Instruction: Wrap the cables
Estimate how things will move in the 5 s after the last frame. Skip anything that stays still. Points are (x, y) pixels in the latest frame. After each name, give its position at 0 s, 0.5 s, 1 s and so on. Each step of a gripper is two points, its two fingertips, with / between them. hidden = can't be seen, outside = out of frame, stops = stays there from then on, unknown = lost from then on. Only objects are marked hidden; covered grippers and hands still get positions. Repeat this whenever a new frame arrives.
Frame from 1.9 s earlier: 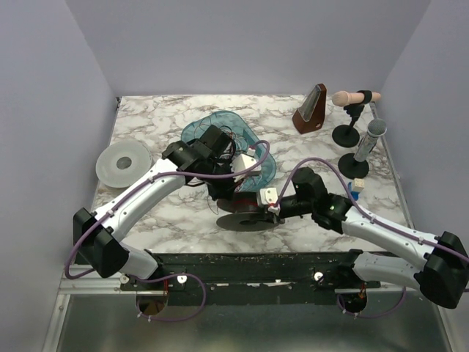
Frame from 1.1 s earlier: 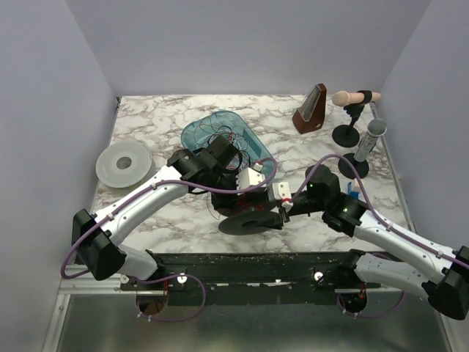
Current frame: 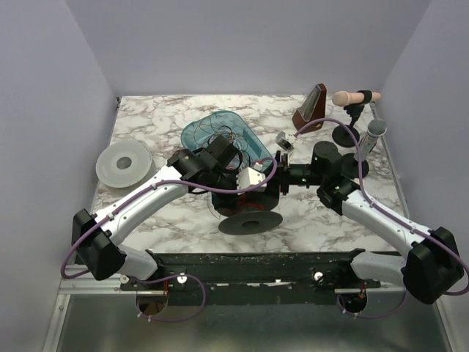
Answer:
dark grey spool: (248, 213) (248, 213) (248, 213) (250, 214) (251, 215) (251, 215) (249, 216) (245, 209) (236, 165) (224, 134) (211, 116)
thin red wire: (234, 201) (234, 201) (236, 200) (236, 200) (237, 202) (228, 196) (223, 195) (222, 191) (220, 165) (211, 146) (200, 132)
robot's left gripper: (236, 210)/(236, 210) (236, 210)/(236, 210) (237, 200)/(238, 212) (246, 176)/(251, 199) (253, 176)/(262, 199) (249, 193)/(260, 206) (254, 201)/(254, 201) (249, 200)/(249, 200) (242, 142)/(242, 142) (218, 122)/(218, 122) (203, 99)/(203, 99)
robot's right gripper: (250, 191)/(252, 182) (250, 189)/(250, 188) (254, 190)/(254, 190) (261, 189)/(261, 189) (265, 193)/(265, 193) (262, 192)/(262, 192) (260, 193)/(260, 193) (256, 189)/(264, 188) (269, 170)/(285, 159) (243, 199)/(254, 185) (193, 179)/(205, 162)

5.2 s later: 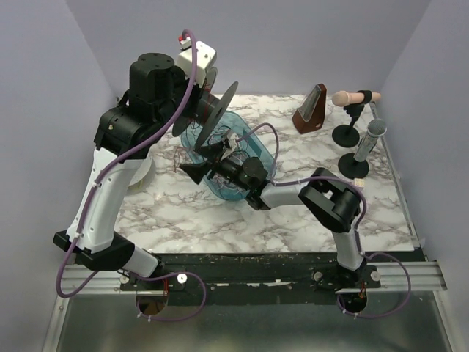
dark grey spool: (206, 109) (200, 100) (191, 135) (184, 167) (188, 153) (193, 157) (195, 186) (196, 214) (198, 215) (192, 217) (186, 221)
thin red wire: (196, 127) (192, 123) (192, 147) (195, 168) (201, 159) (205, 170) (210, 192) (214, 208) (214, 209) (210, 210) (207, 210)
robot's left gripper: (199, 92)/(199, 92) (193, 85)/(193, 85) (186, 107)/(186, 107) (188, 164)/(188, 164) (185, 134)/(185, 134) (191, 131)/(191, 131) (202, 181)/(202, 181) (199, 201)/(199, 201) (199, 191)/(207, 203) (194, 177)/(205, 195) (179, 183)/(189, 206)
robot's right gripper: (180, 164)/(194, 148) (170, 143)/(174, 139) (206, 133)/(206, 133) (221, 140)/(221, 140) (218, 145)/(218, 145) (220, 162)/(220, 162) (220, 209)/(220, 209) (215, 198)/(215, 198) (210, 202)/(210, 202) (212, 194)/(212, 194) (212, 190)/(212, 190)

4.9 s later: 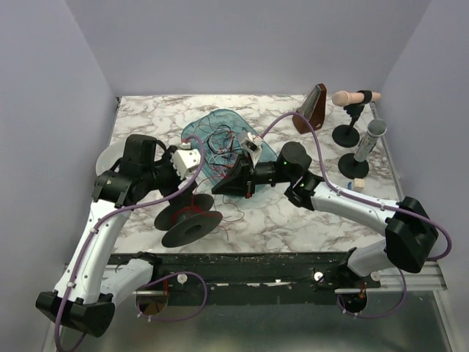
dark grey spool: (188, 220) (181, 224) (193, 219) (199, 220) (201, 221) (208, 219) (208, 219) (205, 220) (200, 222) (195, 223) (190, 225)
thin red wire: (207, 210) (206, 210) (218, 206) (222, 207) (224, 208) (225, 204) (223, 191) (219, 186) (215, 186) (208, 191) (198, 201)
robot's left gripper: (182, 173)/(194, 195) (180, 208)/(181, 212) (189, 207)/(189, 207) (194, 207)/(194, 207) (182, 194)/(182, 221) (208, 185)/(211, 210) (216, 143)/(222, 171) (202, 153)/(199, 172) (216, 139)/(208, 152) (203, 147)/(203, 147) (165, 155)/(165, 155)
robot's right gripper: (212, 190)/(212, 190) (224, 183)/(224, 183) (247, 181)/(247, 181) (253, 183)/(253, 183) (254, 186)/(254, 186) (254, 189)/(254, 189) (260, 152)/(260, 152) (240, 125)/(240, 125) (228, 134)/(228, 134) (223, 134)/(227, 123) (225, 155)/(235, 139)

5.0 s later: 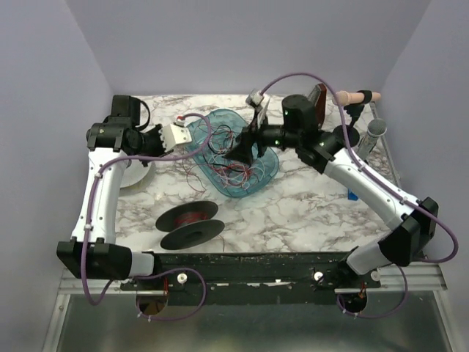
dark grey spool: (190, 225) (187, 226) (187, 226) (190, 225) (196, 224) (201, 222) (204, 221) (204, 221) (207, 220) stops
thin red wire: (198, 201) (195, 202) (195, 202) (197, 202) (203, 204) (208, 205) stops
robot's left gripper: (165, 156)/(165, 156) (179, 188)/(179, 188) (183, 196)/(183, 196) (184, 190)/(184, 190) (198, 206)/(198, 206) (194, 217)/(194, 217) (192, 221)/(192, 221) (193, 220)/(193, 220) (195, 214)/(195, 214) (194, 211)/(195, 211) (189, 185)/(197, 207)
robot's right gripper: (225, 157)/(234, 141) (210, 224)/(208, 200) (202, 233)/(199, 216) (202, 228)/(201, 223) (212, 223)/(212, 221) (221, 221)/(221, 216) (225, 218)/(223, 202) (218, 212)/(218, 187) (215, 213)/(214, 194) (214, 203)/(214, 201) (215, 205)/(215, 205)

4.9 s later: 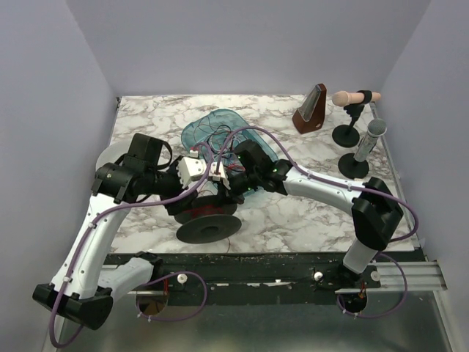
dark grey spool: (207, 219) (206, 219) (205, 219) (206, 219) (202, 203) (191, 151) (180, 111) (176, 104) (176, 112) (190, 157) (192, 173)
thin red wire: (211, 205) (211, 204) (210, 203) (210, 204) (205, 193) (193, 158) (184, 130) (177, 120) (180, 132) (195, 160) (202, 167)
robot's left gripper: (187, 188)/(195, 209) (199, 194)/(205, 211) (203, 199)/(205, 205) (202, 207)/(202, 207) (198, 192)/(198, 192) (178, 144)/(178, 144) (161, 109)/(161, 109) (157, 102)/(157, 102) (155, 101)/(155, 101) (180, 134)/(180, 134) (182, 171)/(182, 171)
robot's right gripper: (214, 205)/(214, 205) (215, 204)/(215, 204) (214, 203)/(214, 203) (212, 203)/(212, 203) (215, 184)/(216, 168) (227, 172)/(233, 150) (216, 178)/(222, 155) (189, 184)/(194, 163) (204, 189)/(204, 189) (230, 148)/(230, 148) (235, 151)/(235, 151)

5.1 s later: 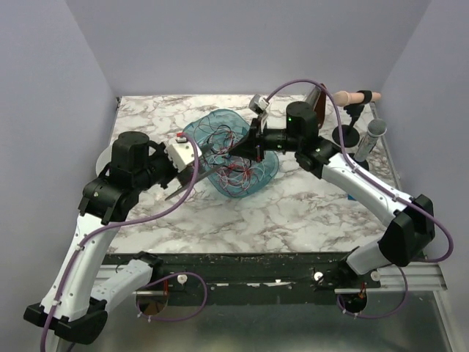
dark grey spool: (191, 172) (186, 145) (183, 108) (169, 68) (165, 62) (185, 117) (193, 166) (186, 158) (187, 123) (182, 101) (182, 79)
thin red wire: (202, 165) (196, 147) (184, 120) (168, 88) (165, 83) (189, 122) (203, 156) (199, 152) (195, 127) (189, 110) (178, 89)
robot's left gripper: (180, 162)/(180, 162) (174, 133)/(174, 133) (168, 106)/(168, 106) (151, 71)/(151, 71) (145, 67)/(145, 67) (165, 103)/(165, 103) (178, 165)/(178, 165) (179, 156)/(179, 156) (177, 118)/(177, 118) (167, 97)/(167, 97) (164, 77)/(164, 77)
robot's right gripper: (230, 150)/(230, 150) (196, 153)/(196, 152) (168, 162)/(168, 159) (170, 195)/(171, 188) (186, 199)/(186, 196) (226, 157)/(226, 157) (256, 126)/(256, 126) (223, 129)/(223, 129) (178, 141)/(178, 141) (191, 130)/(191, 130) (162, 151)/(163, 150)

